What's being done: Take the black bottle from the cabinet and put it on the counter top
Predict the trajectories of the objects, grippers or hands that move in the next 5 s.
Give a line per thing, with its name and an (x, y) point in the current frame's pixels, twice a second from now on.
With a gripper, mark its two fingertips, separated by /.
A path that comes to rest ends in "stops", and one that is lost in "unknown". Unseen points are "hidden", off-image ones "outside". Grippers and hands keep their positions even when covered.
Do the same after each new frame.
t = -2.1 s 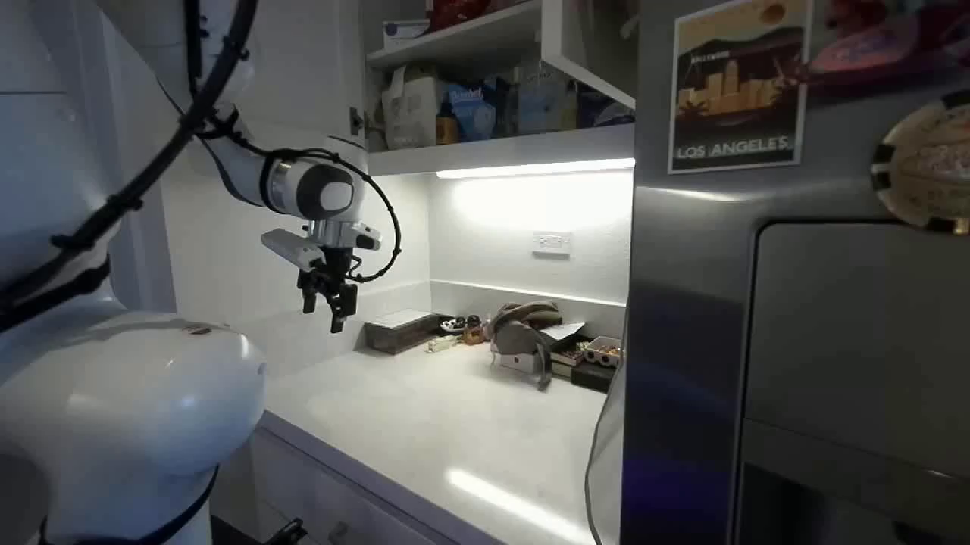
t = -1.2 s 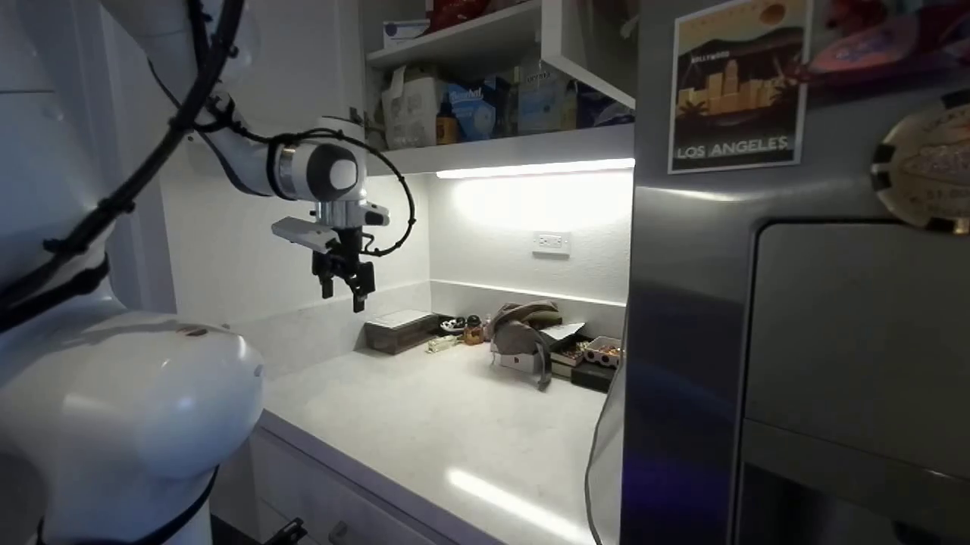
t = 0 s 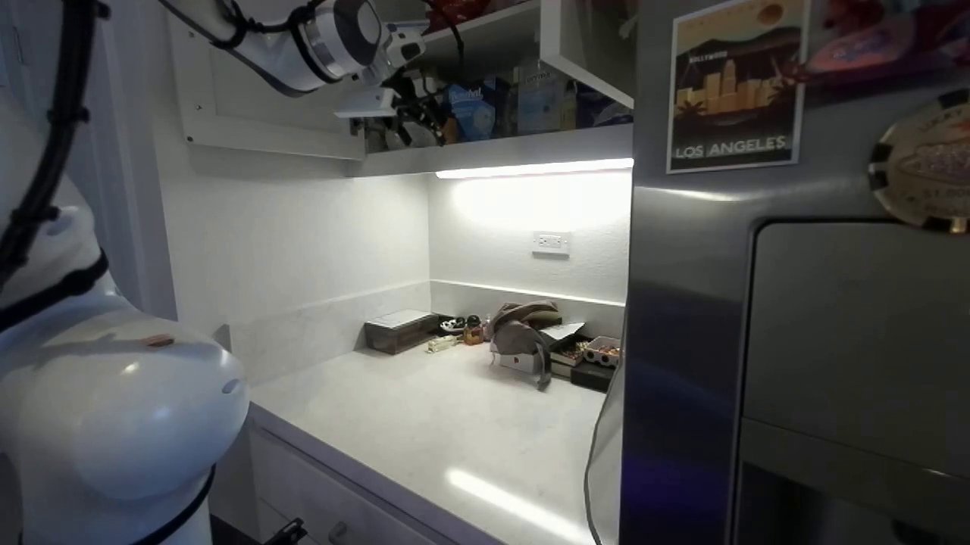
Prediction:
gripper: (443, 142)/(411, 143) (451, 123)/(422, 127) (455, 128)/(428, 133) (445, 133)/(433, 135) (443, 133)/(434, 134) (452, 128)/(443, 129) (462, 124)/(453, 124) (462, 123)/(452, 123) (462, 120)/(452, 120) (469, 95)/(459, 96) (474, 93)/(463, 95)

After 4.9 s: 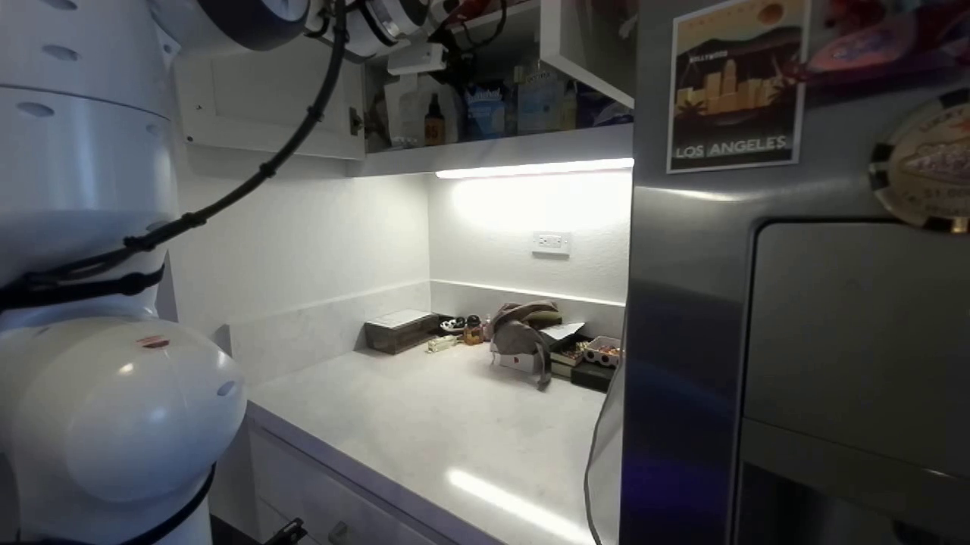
black spray bottle with orange label: (433, 124) (433, 124) (433, 124) (433, 124) (433, 124) (433, 124) (433, 123) (433, 116) (432, 105) (429, 97) (417, 100)
gripper: (474, 92)/(463, 93) (472, 100)/(455, 102) (467, 87)/(432, 92) (460, 94)/(424, 96) (448, 113)/(413, 114) (447, 127)/(414, 130) (445, 135)/(424, 138) (447, 133)/(430, 136) (457, 110)/(438, 112) (446, 111)/(426, 112) (432, 113)/(410, 114)

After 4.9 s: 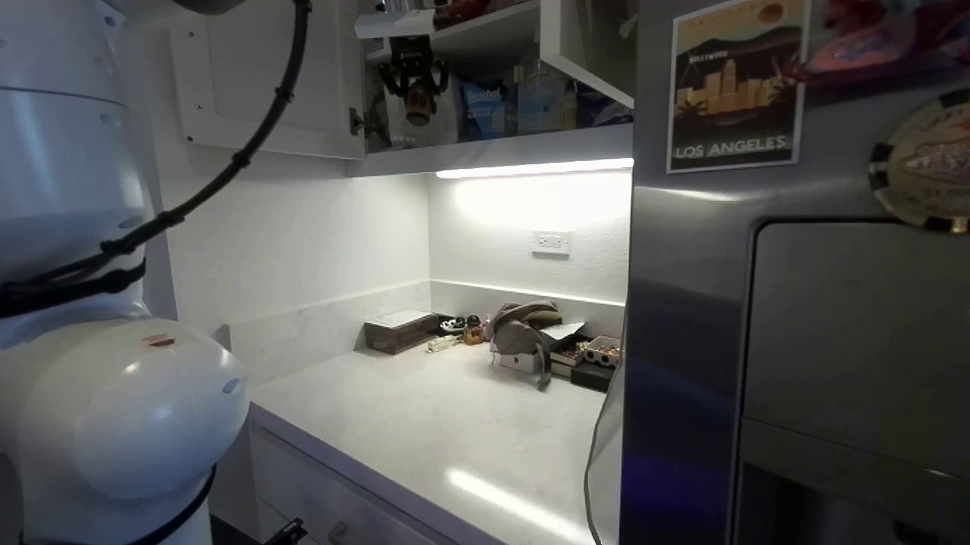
black spray bottle with orange label: (418, 95) (409, 129) (399, 162) (390, 196) (398, 235) (406, 273) (415, 313) (411, 324) (415, 354) (421, 368) (420, 376)
gripper: (434, 114)/(412, 115) (413, 110)/(390, 112) (404, 144)/(381, 145) (411, 215)/(390, 214) (419, 252)/(400, 251) (424, 282)/(407, 282) (434, 322)/(418, 320) (427, 332)/(414, 329) (433, 364)/(419, 359) (440, 381)/(426, 376) (434, 384)/(421, 379)

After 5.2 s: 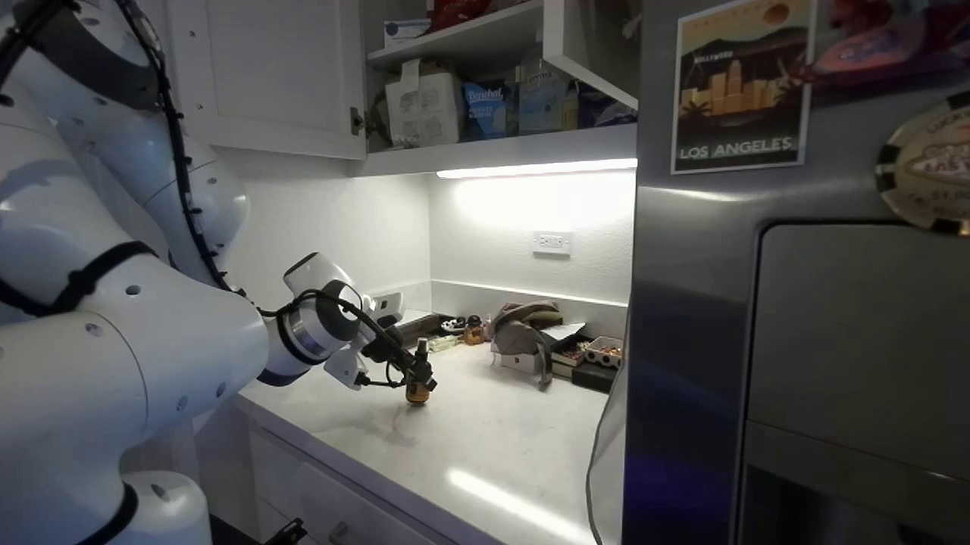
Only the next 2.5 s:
gripper: (434, 384)/(422, 379) (439, 385)/(419, 376) (458, 345)/(435, 338) (465, 259)/(440, 256) (443, 216)/(414, 212) (426, 201)/(394, 196)

